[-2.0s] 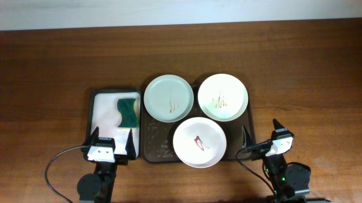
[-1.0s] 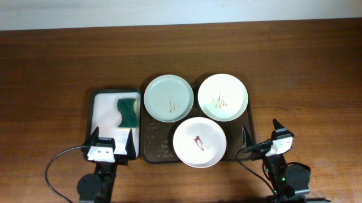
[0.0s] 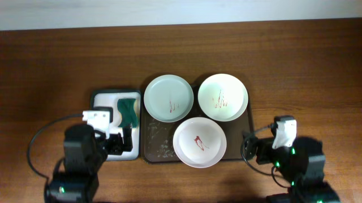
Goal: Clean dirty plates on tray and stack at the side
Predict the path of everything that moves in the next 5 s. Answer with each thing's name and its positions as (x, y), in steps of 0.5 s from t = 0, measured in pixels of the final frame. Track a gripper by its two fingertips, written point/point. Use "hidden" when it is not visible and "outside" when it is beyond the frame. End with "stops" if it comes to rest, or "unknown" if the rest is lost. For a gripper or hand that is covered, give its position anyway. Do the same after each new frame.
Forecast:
green and yellow sponge: (128, 113) (128, 113) (128, 114) (128, 120) (126, 123) (126, 122) (160, 130) (194, 137) (194, 133) hidden (180, 123)
pale pink plate: (200, 142) (200, 142) (200, 142) (200, 142) (200, 142) (195, 143) (194, 140) (193, 138) stops
robot's left gripper: (99, 123)/(130, 125) (106, 101)/(135, 101) (119, 112)/(138, 107) (128, 116)/(128, 116) (126, 119)/(126, 119) (126, 117)/(126, 117) (163, 111)/(163, 111) (195, 132)/(195, 132) (188, 129)/(188, 129) (198, 133)/(198, 133) (180, 127)/(180, 127)
robot's right gripper: (243, 132)/(270, 129) (235, 122)/(261, 121) (235, 122)/(260, 121) (233, 129)/(258, 129) (221, 143)/(226, 143) (218, 141)/(219, 141) (216, 135)/(216, 135) stops

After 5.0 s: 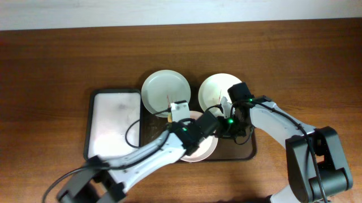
green and yellow sponge: (180, 123) (158, 125) (134, 123) (124, 123) (124, 123) (124, 123) (124, 123) (129, 123) stops
pale pink plate: (192, 136) (192, 132) (192, 122) (191, 108) (228, 99) (277, 102) (277, 105) stops
pale blue plate: (166, 94) (166, 93) (166, 93) (166, 92) (166, 92) (166, 92) (166, 92) (166, 92) (167, 92) (174, 117) (178, 130)
robot's left gripper: (180, 127)/(180, 127) (147, 115)/(147, 115) (122, 114)/(122, 114) (125, 118)/(125, 118) (114, 119)/(134, 114) (118, 110)/(135, 107) (116, 115)/(137, 110) (132, 128)/(132, 128) (122, 130)/(140, 127) stops
robot's right gripper: (216, 136)/(216, 136) (213, 137)/(213, 137) (229, 113)/(229, 113) (212, 105)/(212, 105) (260, 97)/(260, 97) (300, 117)/(300, 117) (284, 97)/(298, 107) (201, 88)/(218, 85) (183, 91)/(195, 88) (201, 122)/(201, 122) (185, 108)/(193, 99)

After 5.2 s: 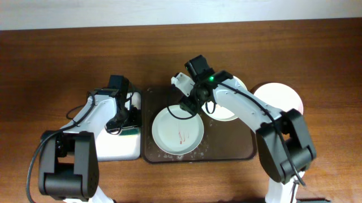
green and yellow sponge: (131, 122) (131, 122) (131, 122) (121, 103) (101, 96) (93, 94) (118, 103) (145, 113) (161, 117) (173, 122) (166, 125)
pale blue plate: (178, 130) (174, 127) (168, 123) (168, 123) (168, 123) (168, 123) (168, 123) (169, 123) (170, 123) (170, 124) (168, 126)
robot's left gripper: (121, 128)/(140, 125) (121, 128)/(140, 125) (125, 127)/(138, 125) (124, 108)/(124, 108) (106, 99)/(106, 99) (104, 99)/(104, 99) (127, 117)/(127, 117) (162, 117)/(162, 117) (161, 128)/(161, 128) (178, 121)/(178, 121) (163, 134)/(163, 134)
robot's right gripper: (182, 108)/(189, 98) (188, 117)/(188, 117) (192, 126)/(192, 126) (192, 126)/(192, 126) (192, 126)/(193, 126) (192, 126)/(193, 126) (193, 126)/(193, 126) (193, 127)/(193, 127) (193, 127)/(193, 127) (195, 126)/(195, 126) (192, 128)/(192, 128)

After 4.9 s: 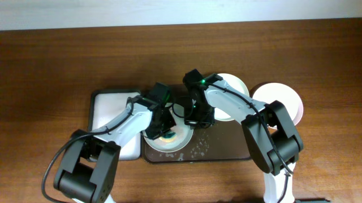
green and yellow sponge: (167, 127) (162, 115) (172, 113) (173, 113) (173, 111) (162, 113) (146, 115) (127, 117) stops
pale blue plate: (168, 127) (170, 118) (167, 124) (167, 122) (166, 118) (169, 120) (181, 119) (195, 117) (194, 99) (196, 94) (260, 91)
robot's left gripper: (167, 132)/(167, 132) (162, 119)/(162, 119) (174, 117)/(174, 117) (174, 116)/(175, 116) (174, 112)/(174, 112) (162, 117)/(162, 116) (133, 120)/(133, 120) (126, 122)/(126, 122) stops
robot's right gripper: (192, 128)/(192, 128) (193, 123)/(193, 123) (191, 123)/(191, 123) (190, 119)/(190, 119) (189, 120)/(189, 120) (194, 121)/(194, 122) (204, 126)/(204, 126) (215, 107)/(215, 107) (206, 96)/(206, 96) (210, 91)/(210, 91) (296, 94)/(296, 94)

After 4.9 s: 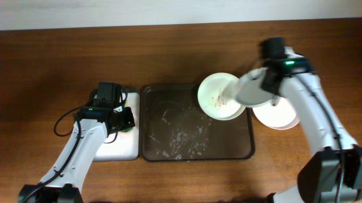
green and yellow sponge: (127, 117) (127, 117) (127, 118) (127, 119) (127, 119) (127, 119) (127, 119) (145, 119) (175, 119) (169, 120) (168, 118)
pale blue plate: (256, 87) (276, 105) stops
cream white plate: (223, 96) (223, 96) (223, 96) (224, 95) (224, 95) (225, 95) (213, 104) (198, 114) (183, 124) (178, 124) (178, 124)
robot's left gripper: (125, 122)/(125, 122) (125, 122)/(125, 122) (125, 122)/(125, 122) (125, 123)/(125, 123) (125, 123)/(125, 123) (125, 123)/(125, 123) (125, 123)/(125, 123) (143, 119)/(143, 119) (182, 123)/(182, 123) (173, 130)/(173, 130) (173, 112)/(173, 112)
robot's right gripper: (280, 88)/(280, 88) (278, 99)/(291, 107) (233, 114)/(242, 117) (212, 128)/(215, 128) (234, 84)/(242, 83) (245, 84)/(251, 83) (242, 94)/(242, 94) (204, 118)/(204, 118) (202, 120)/(202, 120) stops

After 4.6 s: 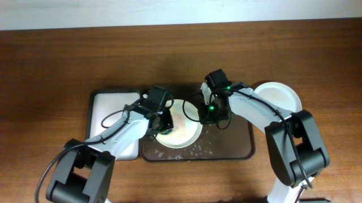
green and yellow sponge: (166, 120) (169, 117) (171, 115) (154, 116) (131, 117) (127, 119) (127, 122) (127, 122) (125, 115) (123, 117) (121, 119)
cream white plate: (178, 123) (178, 125) (179, 126) (179, 128) (180, 130) stops
robot's left gripper: (165, 125)/(165, 125) (175, 112)/(175, 112) (175, 116)/(175, 116) (146, 116)/(146, 116) (123, 122)/(130, 122) (126, 130)/(126, 130) (113, 126)/(138, 126) (114, 115)/(135, 112) (111, 101)/(134, 98) (118, 114)/(131, 113) (112, 122)/(136, 120)
robot's right gripper: (201, 121)/(201, 121) (202, 121)/(202, 121) (202, 121)/(202, 121) (202, 124)/(206, 123) (203, 127)/(203, 127) stops

